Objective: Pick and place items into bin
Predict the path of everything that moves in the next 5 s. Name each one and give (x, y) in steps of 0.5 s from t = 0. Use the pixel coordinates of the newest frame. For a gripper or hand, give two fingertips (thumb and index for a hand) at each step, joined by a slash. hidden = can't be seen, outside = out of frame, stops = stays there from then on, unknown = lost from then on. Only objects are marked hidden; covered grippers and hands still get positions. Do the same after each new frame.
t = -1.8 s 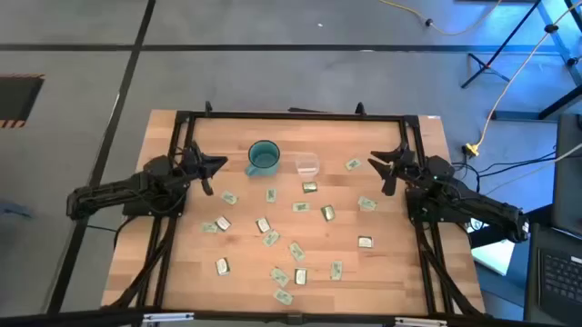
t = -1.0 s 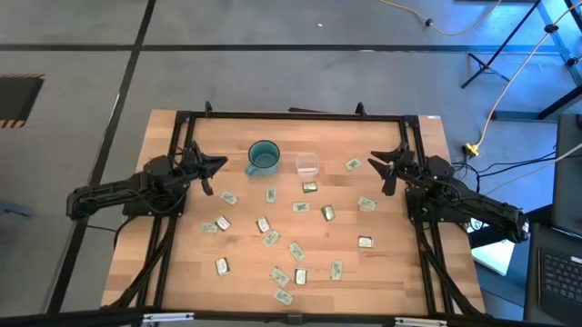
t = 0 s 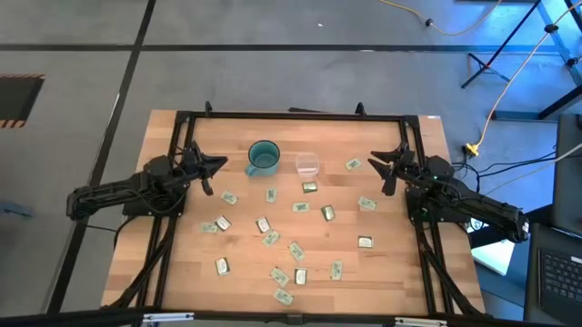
robot's right gripper: (368, 159)/(371, 153) (368, 159)/(371, 153) (368, 159)/(371, 153) (368, 159)/(371, 153) (368, 159)/(371, 153) (368, 159)/(371, 153) (369, 159)/(371, 152) (369, 159)/(371, 152) (367, 163)/(369, 156) (357, 164)/(360, 160) (347, 168)/(349, 165)

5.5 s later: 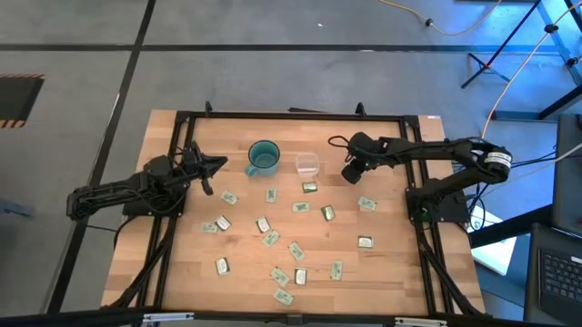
human hand on the right: outside outside outside (47, 237)/(55, 247) (113, 130)/(107, 148) outside outside outside outside outside outside
robot's right gripper: (352, 165)/(355, 163) (349, 166)/(355, 159) (349, 166)/(356, 160) (353, 168)/(360, 162) (355, 165)/(363, 160) (354, 167)/(362, 162) (356, 166)/(360, 164) (358, 164)/(359, 163) (358, 163)/(358, 163) (353, 159)/(353, 159) (322, 153)/(322, 153)

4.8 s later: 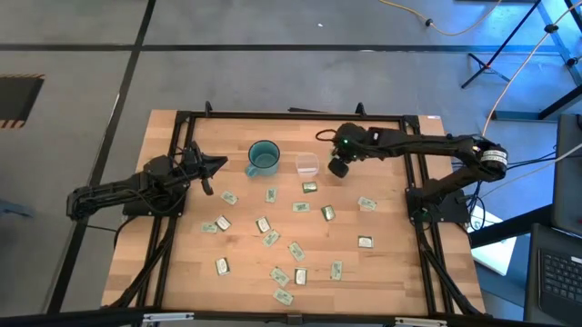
miniature banknote stack: (337, 154) (312, 163) (308, 167) stops
robot's right gripper: (336, 153)/(336, 153) (313, 158)/(313, 158) (311, 163)/(311, 163) (310, 164)/(312, 162) (321, 166)/(322, 162) (350, 192)/(352, 188) (333, 191)/(335, 187) (325, 192)/(330, 184) (318, 192)/(324, 186) (312, 190)/(318, 185) (314, 191)/(319, 187)

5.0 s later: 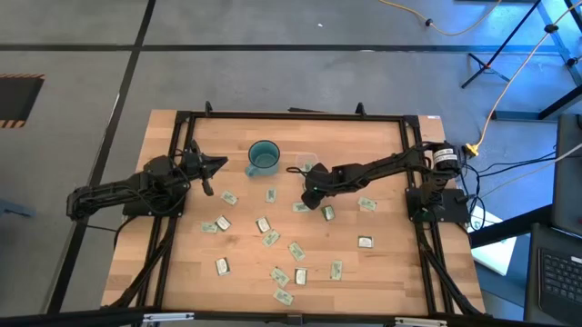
miniature banknote stack: (309, 187) hidden (315, 179) (312, 161) (308, 155) (307, 157) (307, 159) (308, 162) stops
robot's right gripper: (314, 191)/(319, 187) (318, 188)/(318, 188) (320, 180)/(320, 180) (318, 160)/(318, 160) (312, 156)/(312, 156) (312, 157)/(312, 157) (313, 161)/(313, 161) (313, 162)/(313, 162) (312, 162)/(314, 159) (320, 190)/(322, 186) (327, 205)/(328, 201)

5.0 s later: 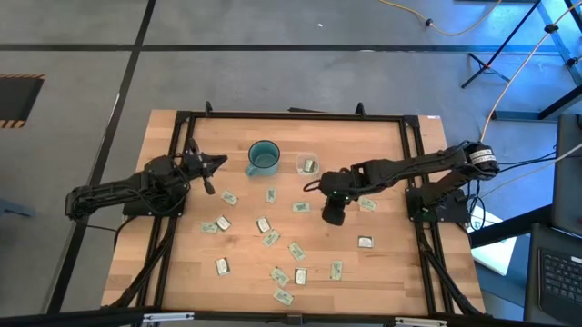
miniature banknote stack: (367, 203) (367, 203) hidden hidden hidden hidden (352, 203) (326, 181) (306, 163) hidden hidden
robot's right gripper: (327, 205)/(328, 201) (344, 205)/(349, 197) (363, 205)/(367, 197) (361, 205)/(366, 198) (362, 205)/(366, 200) (364, 203)/(365, 202) (343, 198)/(343, 198) (311, 165)/(311, 165) (306, 160)/(306, 160) (305, 164)/(305, 164) (304, 166)/(306, 161)

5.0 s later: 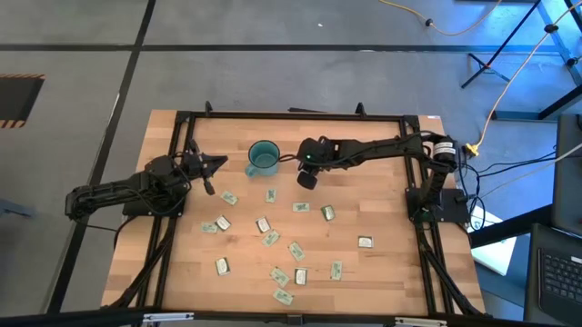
robot's right gripper: (304, 166)/(306, 161) (316, 184)/(319, 179) (323, 210)/(326, 205) (326, 214)/(328, 209) (328, 213)/(329, 210) (323, 211)/(323, 210) (299, 179)/(300, 179) (302, 160)/(302, 160) (304, 165)/(304, 165) (304, 165)/(306, 161) (302, 194)/(303, 187)

